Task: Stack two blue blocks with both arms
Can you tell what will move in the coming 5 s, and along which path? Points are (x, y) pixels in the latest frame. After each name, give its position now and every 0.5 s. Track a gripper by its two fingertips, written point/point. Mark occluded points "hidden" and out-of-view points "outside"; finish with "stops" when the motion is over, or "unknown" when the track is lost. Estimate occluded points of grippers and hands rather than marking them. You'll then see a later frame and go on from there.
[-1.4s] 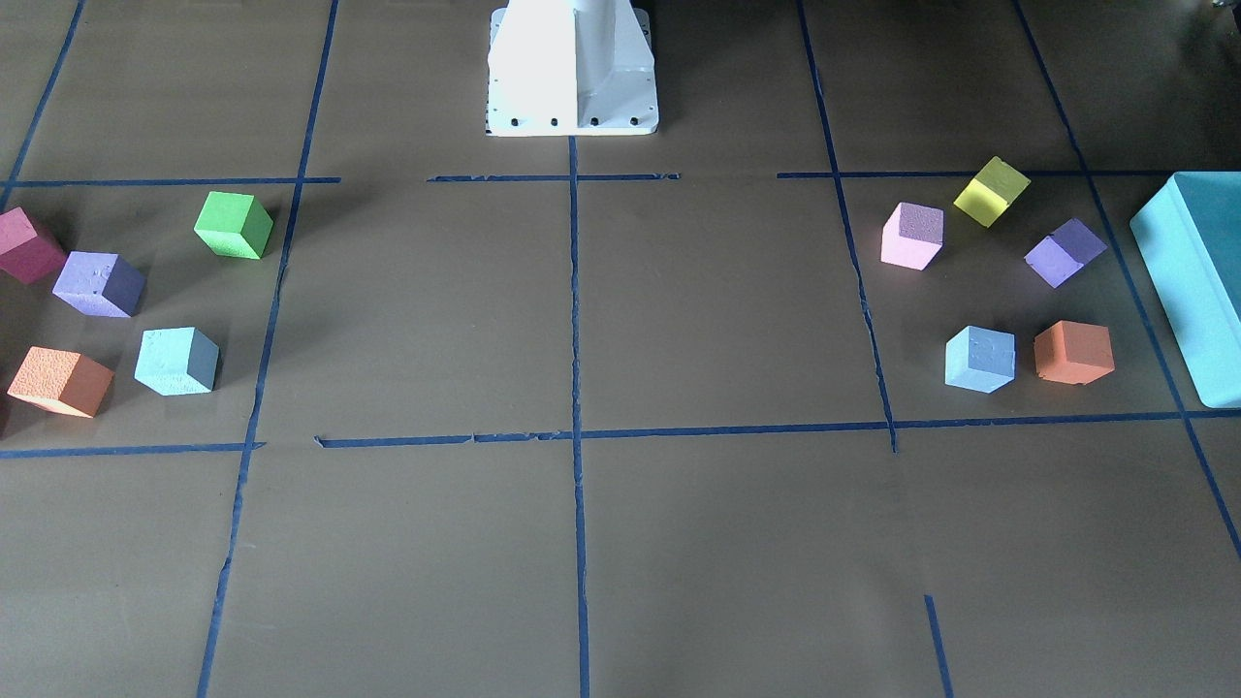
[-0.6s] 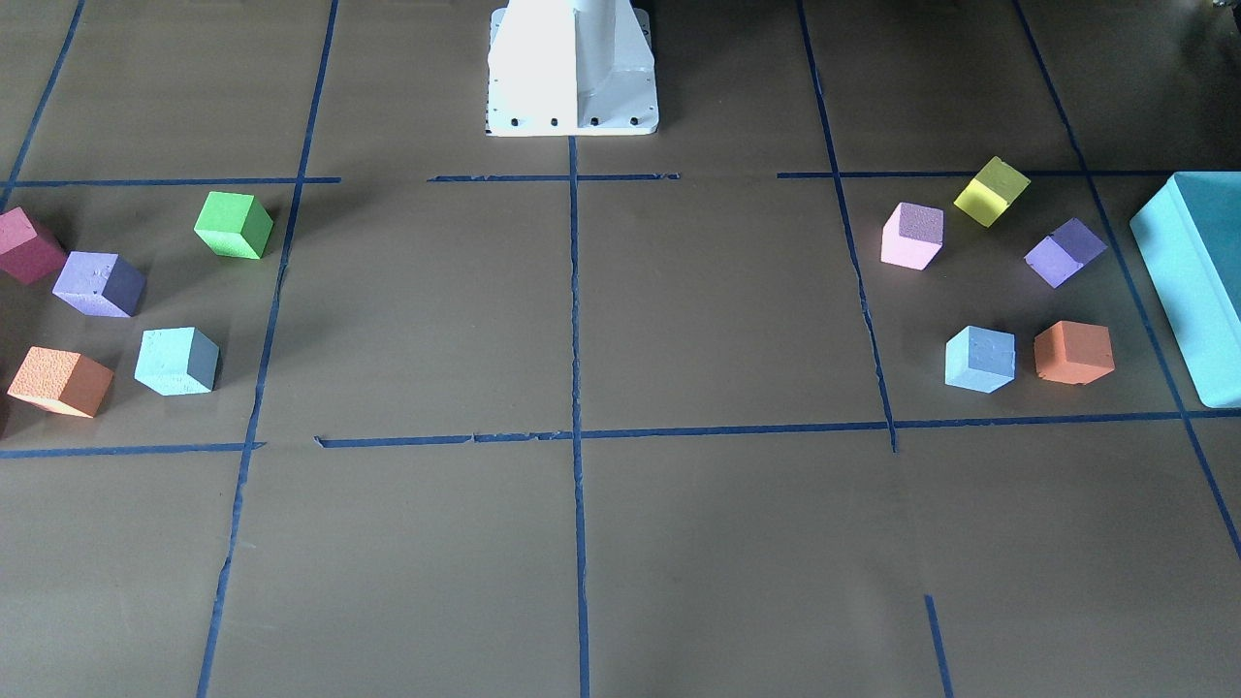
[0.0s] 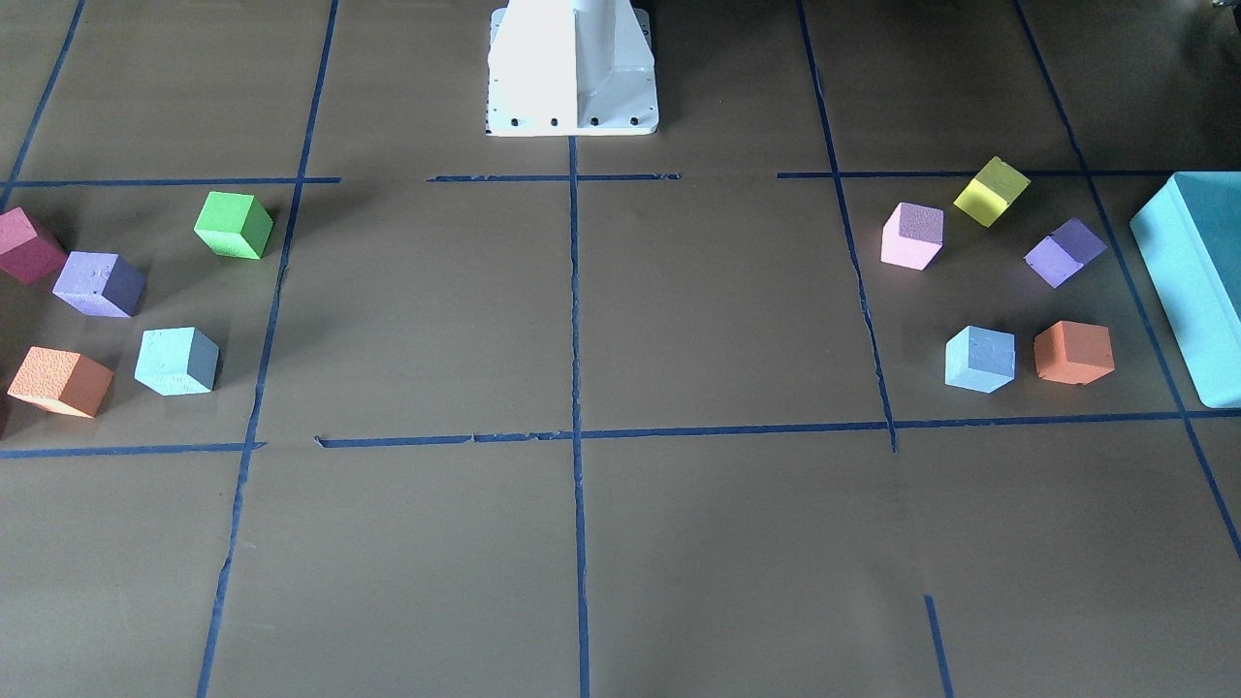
light blue block: (176, 361) (176, 361) (176, 361) (176, 361) (176, 361) (176, 361) (176, 361) (181, 360) (234, 356) (287, 352) (423, 335)
robot's left gripper: outside outside outside outside/(1221, 280) stops
robot's right gripper: outside outside outside (106, 328)/(27, 338) (171, 347)/(95, 355) (198, 353)/(124, 362) (206, 355)/(133, 364) (213, 355)/(148, 363) (219, 349)/(176, 356) (334, 340)/(289, 346) (536, 322)/(494, 323)

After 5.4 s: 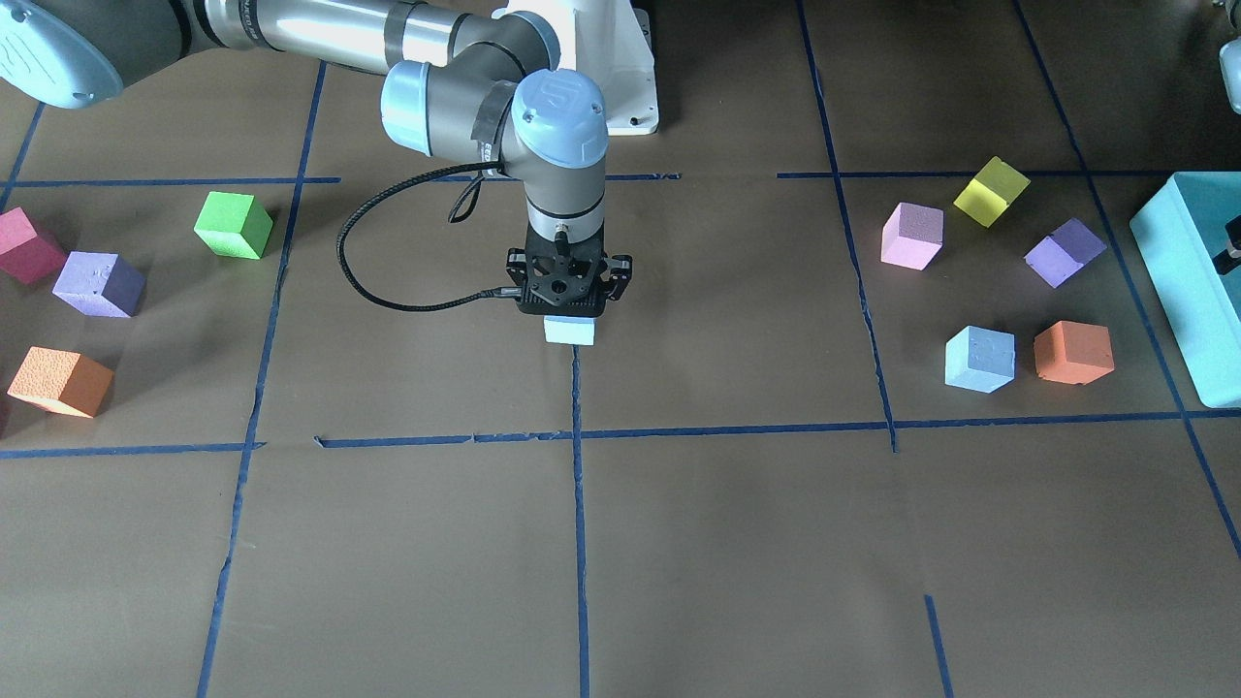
robot's left gripper: outside/(1218, 276) outside/(1218, 276) outside/(1218, 275) outside/(1215, 278) (1212, 306)/(1136, 291) (1089, 333)/(1016, 314) (1053, 367)/(984, 352) (1030, 368)/(963, 354) (1014, 367)/(948, 354) (1005, 365)/(942, 353) (992, 359)/(953, 352)
robot's right gripper: (592, 311)/(553, 309) (592, 313)/(554, 311) (600, 314)/(546, 312) (616, 313)/(549, 314) (600, 313)/(528, 312) (517, 309)/(437, 308) (418, 290)/(327, 291) (320, 272)/(221, 276) (266, 278)/(162, 281) (194, 278)/(86, 285) (79, 279)/outside

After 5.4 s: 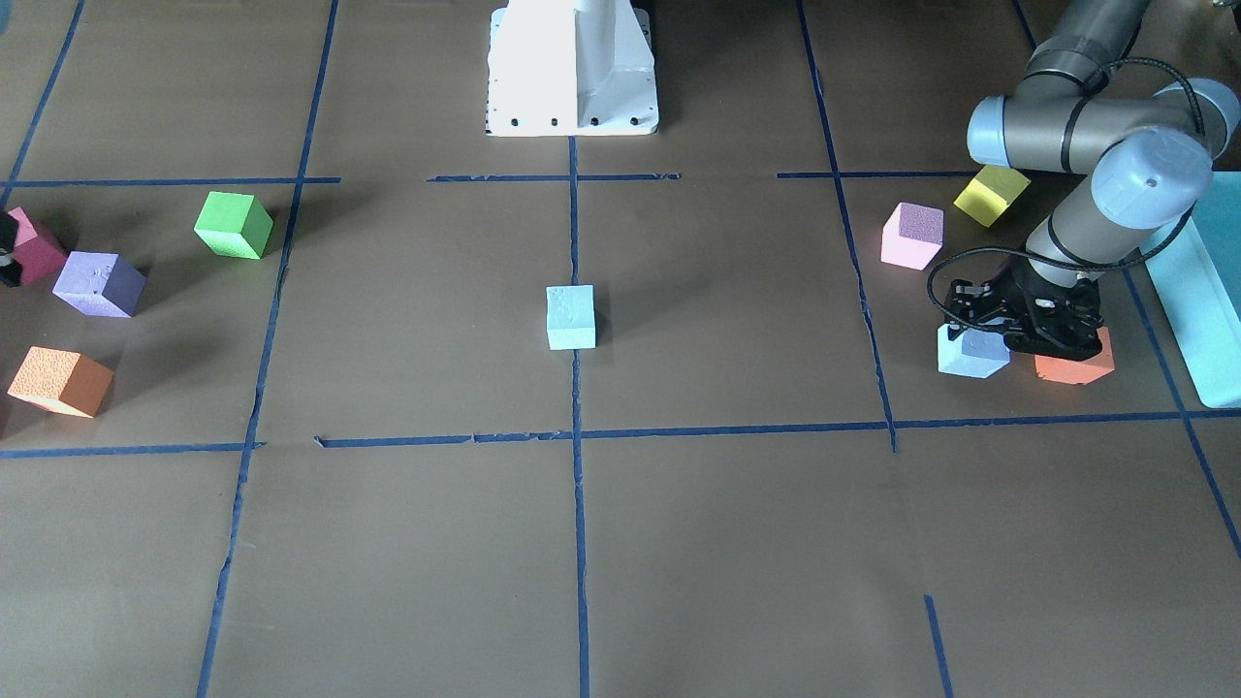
light blue block: (973, 347) (845, 323) (721, 300) (649, 287) (601, 280) (585, 283) (570, 286) stops
robot's left gripper: (972, 332)/(933, 327) (870, 310)/(828, 310) (734, 293)/(691, 295) (643, 281)/(601, 282) (600, 284)/(560, 284) (590, 292)/(550, 291) (588, 290)/(548, 289) (585, 292)/(540, 290) (600, 290)/(528, 287) (619, 290)/(543, 290) (769, 283)/(688, 281)

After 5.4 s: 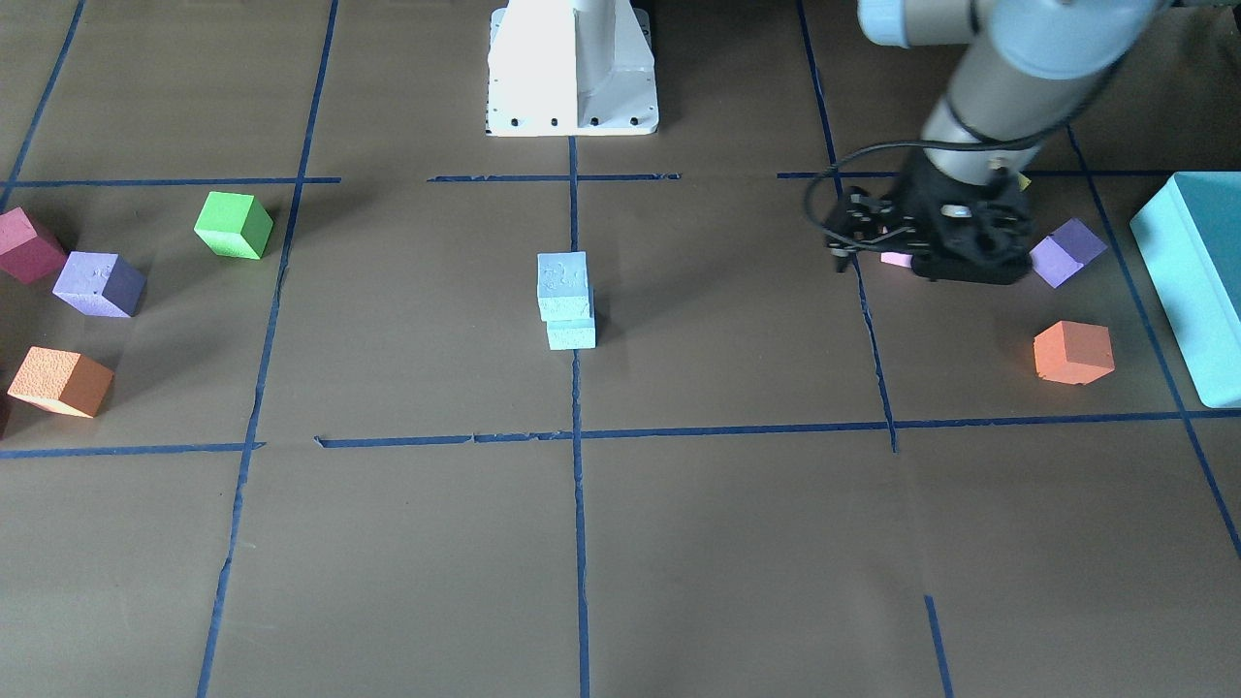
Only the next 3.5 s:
robot's left gripper: (983, 283)/(899, 272) outside/(1188, 262) outside outside outside outside stops

